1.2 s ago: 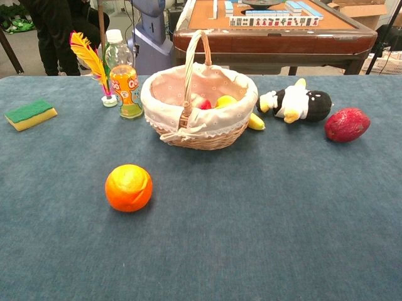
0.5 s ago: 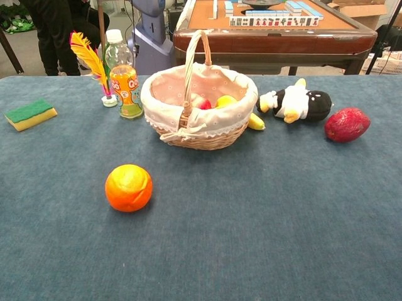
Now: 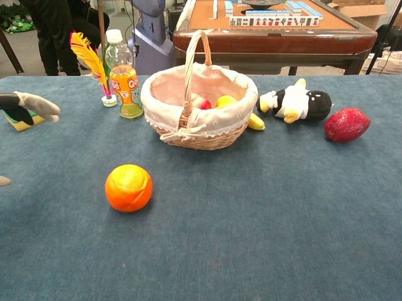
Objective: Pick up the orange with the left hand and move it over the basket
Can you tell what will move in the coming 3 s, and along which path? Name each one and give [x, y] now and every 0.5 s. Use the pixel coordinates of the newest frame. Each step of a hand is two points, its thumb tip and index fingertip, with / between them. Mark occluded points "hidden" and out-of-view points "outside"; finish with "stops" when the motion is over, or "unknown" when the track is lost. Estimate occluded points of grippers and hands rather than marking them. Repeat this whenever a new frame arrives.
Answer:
orange: [129, 188] [129, 188] [129, 188] [121, 155] [128, 102] [144, 71] [159, 70]
white and black robot hand: [9, 182]/[58, 112] [82, 203]/[136, 137] [112, 210]/[157, 157] [113, 175]/[141, 130] [123, 121]/[141, 77] [142, 88]/[153, 45] [159, 84]/[169, 36]

